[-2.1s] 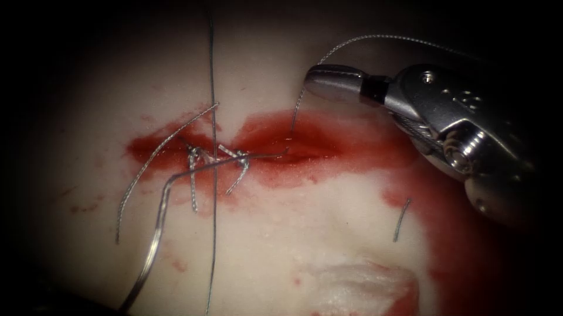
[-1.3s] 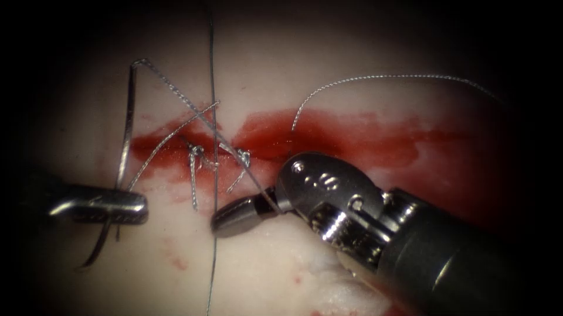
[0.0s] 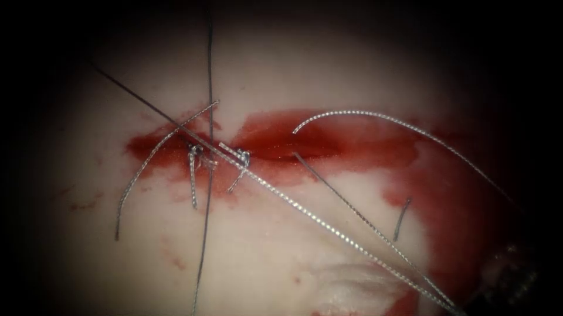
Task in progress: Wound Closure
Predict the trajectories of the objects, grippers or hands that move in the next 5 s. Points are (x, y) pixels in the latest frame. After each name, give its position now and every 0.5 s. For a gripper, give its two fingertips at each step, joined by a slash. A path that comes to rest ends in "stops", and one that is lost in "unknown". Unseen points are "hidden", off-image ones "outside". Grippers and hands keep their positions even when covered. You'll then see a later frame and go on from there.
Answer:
curved suture needle: hidden hidden hidden (76, 167) (100, 181) (109, 187) (104, 183) (95, 175) stops
long braided suture thread: (308, 169) (321, 180) (343, 180) (330, 154) (330, 157) (333, 159) (334, 165) (334, 167) stops
left gripper: outside outside outside (96, 180)/(94, 187) (120, 197)/(117, 203) (130, 204)/(127, 210) (126, 200)/(123, 207) (116, 194)/(113, 201) stops
right gripper: outside outside outside (328, 184)/(340, 147) (303, 198)/(324, 154) (319, 203)/(331, 180) (411, 265)/(413, 257) outside outside outside outside

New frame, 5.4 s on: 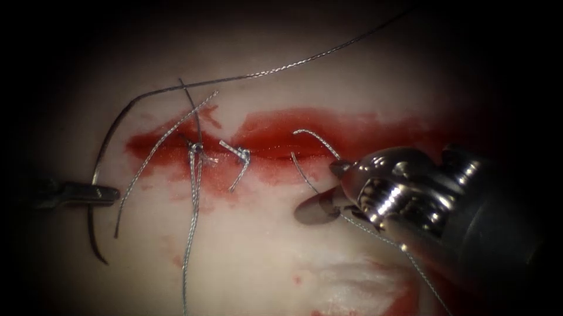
long braided suture thread: (330, 167) (332, 167) (340, 154) (350, 134) (348, 131) (343, 136) (343, 136) (343, 139) (348, 137) (342, 135) (319, 135)
short thread offcut: hidden hidden (402, 219) (402, 219) (402, 219) (402, 219) (402, 219) (402, 219) (407, 244) (412, 264) (411, 265)
right gripper: (295, 215)/(330, 167) (303, 205)/(318, 182) (373, 251)/(376, 244) outside outside (342, 193)/(375, 152) (274, 186)/(316, 151) (327, 208)/(332, 201) outside outside outside

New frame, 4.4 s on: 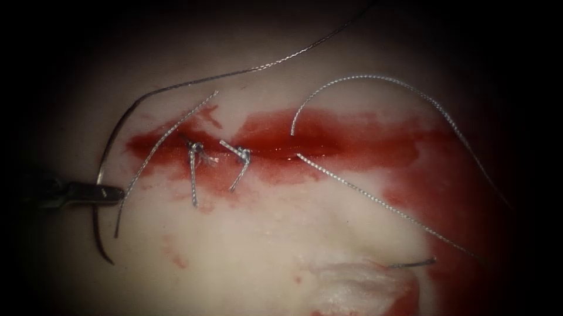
long braided suture thread: (352, 136) (316, 133) (328, 140) (321, 136) (321, 134) (321, 133) (321, 133) (323, 136) (324, 136) (315, 134) (304, 132)
right gripper: outside outside (357, 209)/(374, 177) (299, 202)/(332, 158) (333, 205)/(357, 150) (366, 209)/(383, 141) (401, 216)/(410, 141) (450, 240)/(453, 169) (455, 231)/(453, 163) (376, 218)/(390, 163) (281, 206)/(317, 165)

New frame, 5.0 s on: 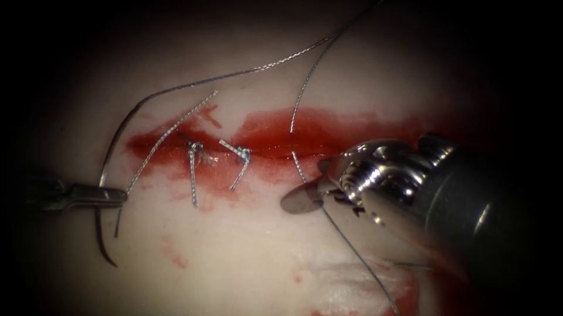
curved suture needle: (106, 179) (107, 180) (106, 180) (106, 180) (106, 180) (106, 180) (106, 180) (137, 182) (195, 189) (212, 194) (213, 195)
long braided suture thread: (304, 132) (308, 132) (308, 134) (308, 136) (308, 137) (308, 138) (308, 140) (310, 144) (312, 151) stops
left gripper: (127, 196)/(123, 204) (128, 197)/(125, 205) (128, 196)/(124, 204) (127, 196)/(123, 204) (127, 196)/(123, 204) (127, 196)/(123, 204) (127, 196)/(123, 204) (157, 203)/(154, 212) (215, 213)/(214, 224) (234, 212)/(234, 223) (236, 210)/(237, 221)
right gripper: (281, 206)/(317, 165) (313, 181)/(317, 175) (391, 226)/(393, 218) (468, 270)/(470, 262) outside outside outside outside (324, 141)/(347, 103) (229, 149)/(248, 120) (204, 164)/(228, 130)

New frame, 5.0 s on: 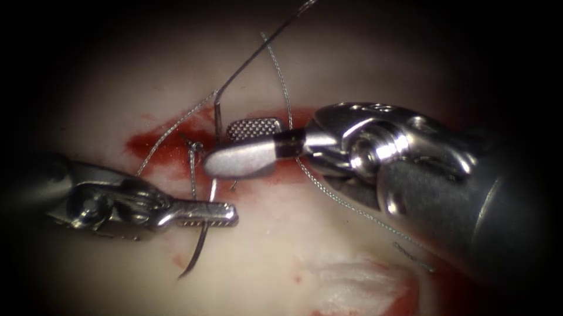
curved suture needle: (213, 195) (217, 197) (228, 194) (278, 152) (336, 83) (343, 68) (341, 70) (339, 71) (337, 73) (330, 76) (322, 83)
long braided suture thread: (312, 154) (313, 154) (315, 154) (318, 161) (322, 177) (330, 181) (339, 187) (338, 195) (338, 202) (313, 195) (334, 191)
left gripper: (236, 210)/(237, 221) (241, 214)/(242, 226) (239, 214)/(245, 228) (223, 200)/(240, 207) (274, 179)/(271, 154) (311, 129)/(311, 137) (305, 125)/(304, 131) (295, 144)/(292, 150) (284, 164)/(281, 169) (274, 170)/(269, 173) (275, 162)/(270, 164)
right gripper: (204, 164)/(228, 130) (197, 169)/(222, 136) (200, 165)/(221, 137) (255, 111)/(259, 97) (332, 33)/(334, 21) (347, 17)/(350, 9) (345, 19)/(348, 10) (342, 19)/(346, 10) (340, 20)/(343, 10) (330, 25)/(332, 12) (320, 31)/(320, 13)

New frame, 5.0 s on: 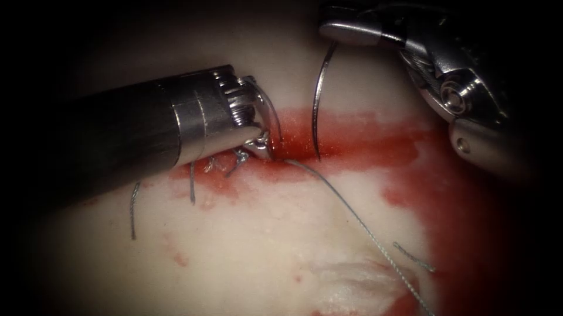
curved suture needle: (322, 83) (307, 80) (292, 78) (285, 79) (281, 82) (276, 84) (279, 102) (281, 114) (281, 118) (281, 122) (284, 121)
long braided suture thread: (334, 191) (354, 180) (374, 169) (377, 163) (375, 158) (374, 154) (376, 155) stops
right gripper: (320, 31)/(320, 13) (301, 31)/(302, 14) (281, 31)/(284, 14) (270, 35)/(273, 17) (261, 40)/(263, 21) (252, 45)/(253, 25) (253, 63)/(253, 44) (255, 75)/(254, 55) (256, 78)/(255, 58) (256, 83)/(254, 63) (259, 79)/(257, 61)

